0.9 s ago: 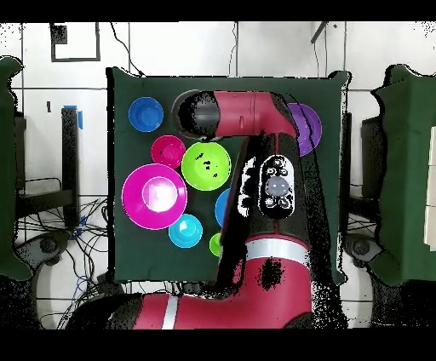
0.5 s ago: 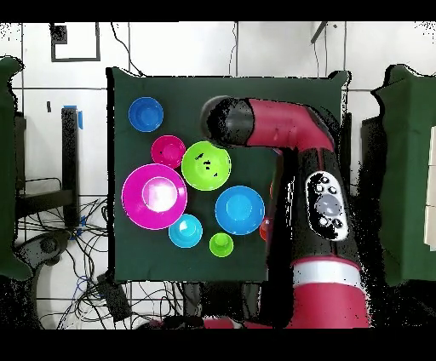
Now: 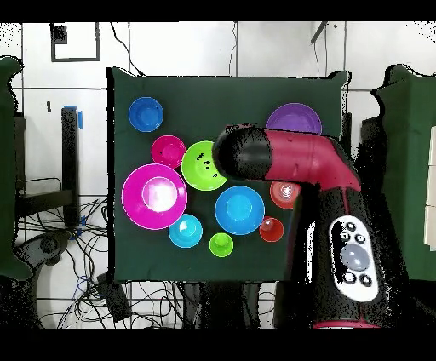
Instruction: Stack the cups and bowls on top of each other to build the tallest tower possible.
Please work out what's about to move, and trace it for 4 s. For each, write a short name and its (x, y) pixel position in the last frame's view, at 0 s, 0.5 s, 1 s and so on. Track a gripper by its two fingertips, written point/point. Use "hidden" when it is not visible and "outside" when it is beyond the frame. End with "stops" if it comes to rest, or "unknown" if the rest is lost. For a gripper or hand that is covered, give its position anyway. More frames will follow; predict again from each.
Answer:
gripper: (245, 133)/(260, 135) (207, 143)/(222, 142) (194, 141)/(209, 140) (188, 144)/(203, 143) (171, 158)/(186, 157) (177, 175)/(193, 174) (179, 178)/(194, 177) (178, 177)/(193, 176) (180, 174)/(194, 173)

